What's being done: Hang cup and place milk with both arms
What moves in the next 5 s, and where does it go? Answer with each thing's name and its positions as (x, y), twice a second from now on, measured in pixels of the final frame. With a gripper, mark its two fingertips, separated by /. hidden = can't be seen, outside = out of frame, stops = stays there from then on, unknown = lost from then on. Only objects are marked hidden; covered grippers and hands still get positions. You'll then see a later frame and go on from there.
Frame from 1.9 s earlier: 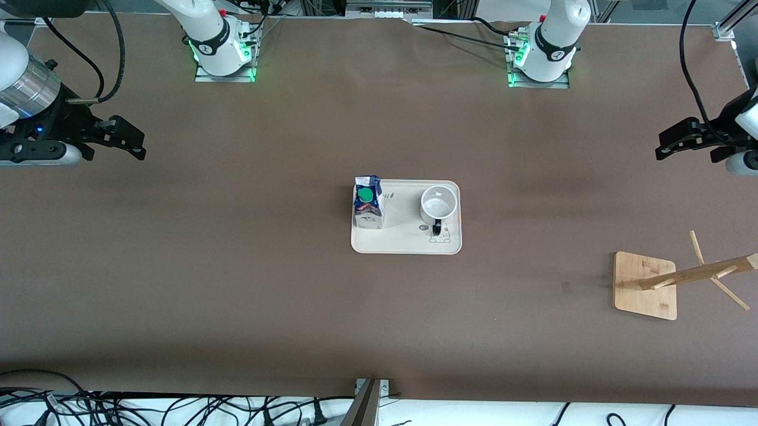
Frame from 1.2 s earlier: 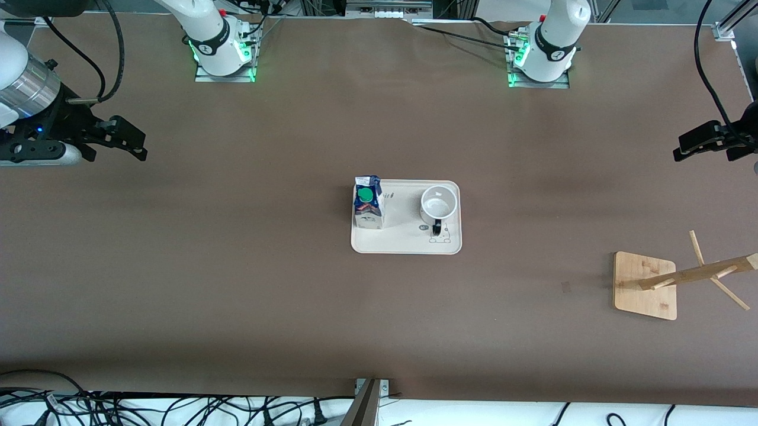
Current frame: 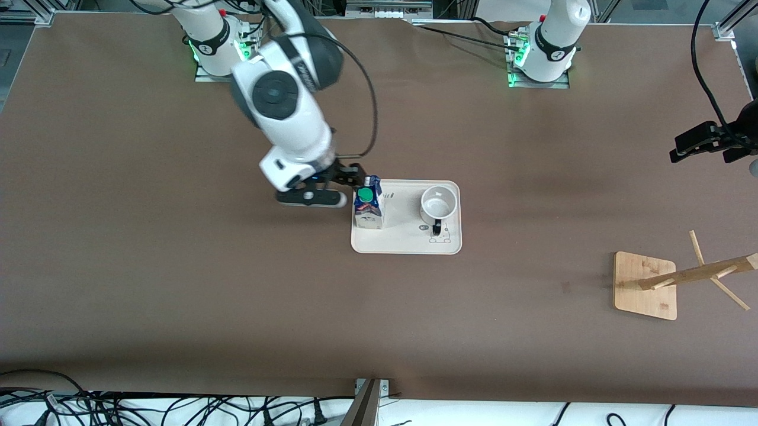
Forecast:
blue and white milk carton: (368, 202) (368, 202) (368, 202) (309, 206) (233, 208) (211, 202) (213, 203) (210, 202) stops
robot's left gripper: (673, 158)/(723, 158) (673, 158)/(723, 158) (671, 158)/(721, 158) (664, 158)/(714, 160) (628, 173)/(675, 172) (539, 177)/(581, 183) (464, 191)/(500, 203) (414, 191)/(445, 206) (406, 180)/(435, 194) (409, 184)/(437, 198) (416, 188)/(435, 198)
robot's right gripper: (315, 186)/(353, 188) (351, 183)/(386, 187) (359, 192)/(378, 194) (318, 191)/(333, 192) (208, 197)/(223, 195) (191, 196)/(205, 193) (190, 197)/(210, 193) (168, 198)/(203, 192) (110, 179)/(154, 171) (87, 164)/(135, 157) (91, 166)/(139, 158)

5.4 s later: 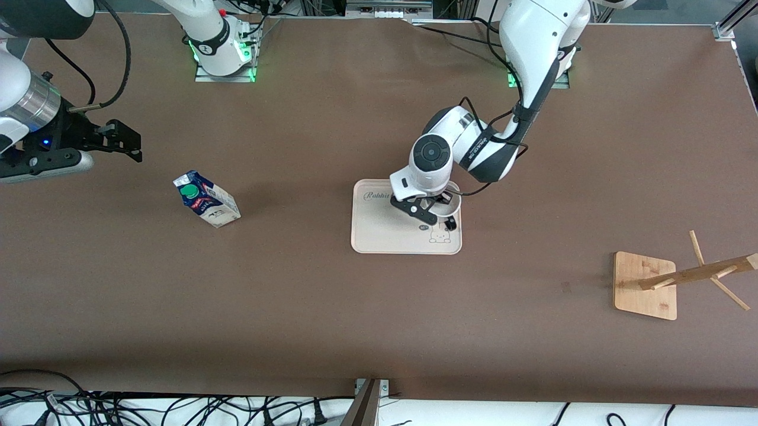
white smiley mug: (443, 204) (444, 209) (547, 240) (635, 257) (679, 268) (683, 272) (684, 274) (682, 271) (690, 262) (710, 254) (712, 291)
robot's left gripper: (426, 196)/(428, 197) (422, 202)/(423, 203) (519, 225)/(521, 226) (608, 242)/(611, 243) (653, 253)/(656, 254) (641, 261)/(644, 262) (653, 261)/(656, 262) (652, 258)/(655, 258) (654, 251)/(657, 252) (681, 240)/(684, 240) (672, 233)/(698, 241)

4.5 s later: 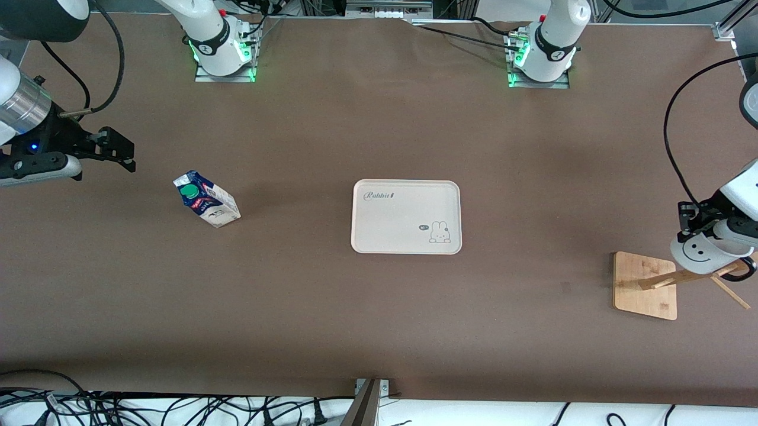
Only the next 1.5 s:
white smiley mug: (709, 253) (712, 292) (704, 281) (695, 270)
robot's left gripper: (680, 240)/(683, 240) (672, 234)/(697, 241) (679, 192)/(728, 206) (676, 161)/(725, 166)

